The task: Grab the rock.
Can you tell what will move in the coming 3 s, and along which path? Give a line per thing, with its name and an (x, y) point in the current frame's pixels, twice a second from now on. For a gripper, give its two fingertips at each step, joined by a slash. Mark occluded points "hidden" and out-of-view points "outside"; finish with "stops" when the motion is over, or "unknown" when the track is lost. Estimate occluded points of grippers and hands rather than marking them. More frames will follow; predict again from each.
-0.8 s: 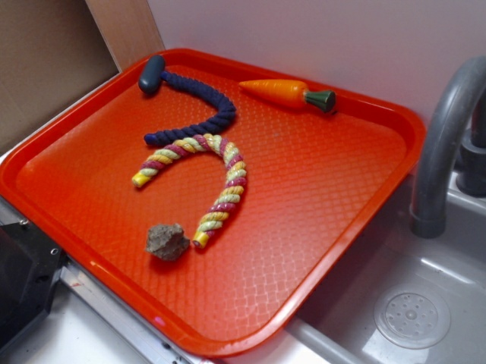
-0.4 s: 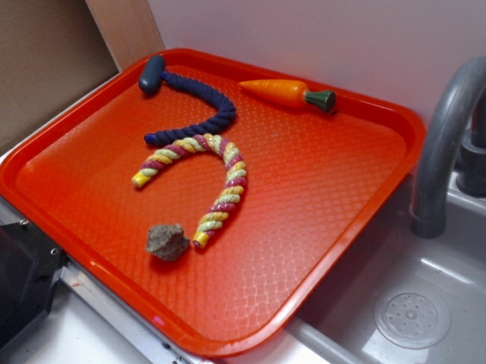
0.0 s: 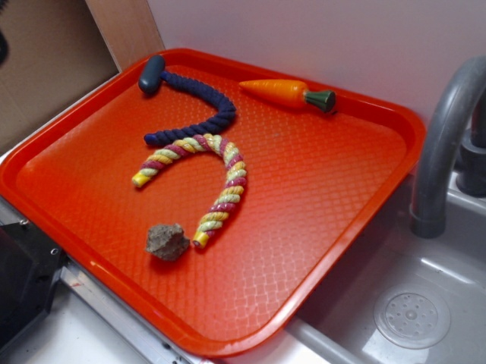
gray-brown rock: (167, 242) (167, 242) (167, 242) (167, 242) (163, 245) (154, 246) (139, 244)
robot's right gripper: outside/(6, 44) (120, 86)/(113, 126) (174, 169)/(158, 217) (182, 208)/(166, 261) (193, 241)/(179, 297) (184, 255)/(176, 292) (158, 194)/(161, 225)

